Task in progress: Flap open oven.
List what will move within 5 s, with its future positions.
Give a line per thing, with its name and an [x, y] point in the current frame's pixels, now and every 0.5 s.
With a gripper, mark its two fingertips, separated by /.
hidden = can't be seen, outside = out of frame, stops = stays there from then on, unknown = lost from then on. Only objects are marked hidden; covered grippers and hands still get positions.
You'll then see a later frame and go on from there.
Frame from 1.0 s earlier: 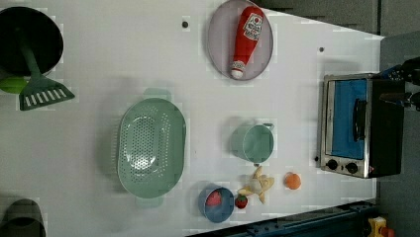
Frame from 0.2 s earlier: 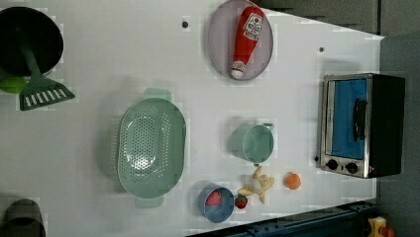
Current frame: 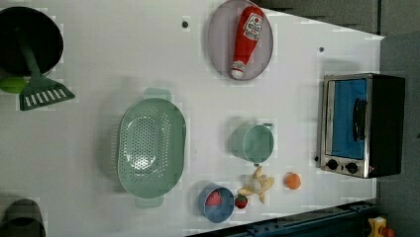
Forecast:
blue oven door with black handle: [348, 119] [348, 119] [348, 119] [348, 119] [348, 119] [348, 119] [348, 119] [342, 118] [328, 118] [315, 117] [313, 117]
robot gripper: outside [411, 138]/[413, 144] outside outside [371, 123]/[374, 125] [360, 122]/[364, 123] [357, 124]/[362, 124] [344, 121]/[349, 122] [323, 120]/[329, 121] [302, 119]/[308, 121] [297, 118]/[303, 120]

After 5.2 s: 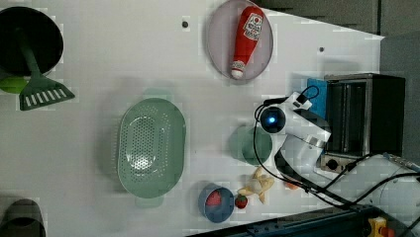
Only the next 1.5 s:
robot gripper: [295, 118]/[301, 119] [310, 102]/[316, 106] [361, 91]/[362, 98] [408, 102]/[409, 109]

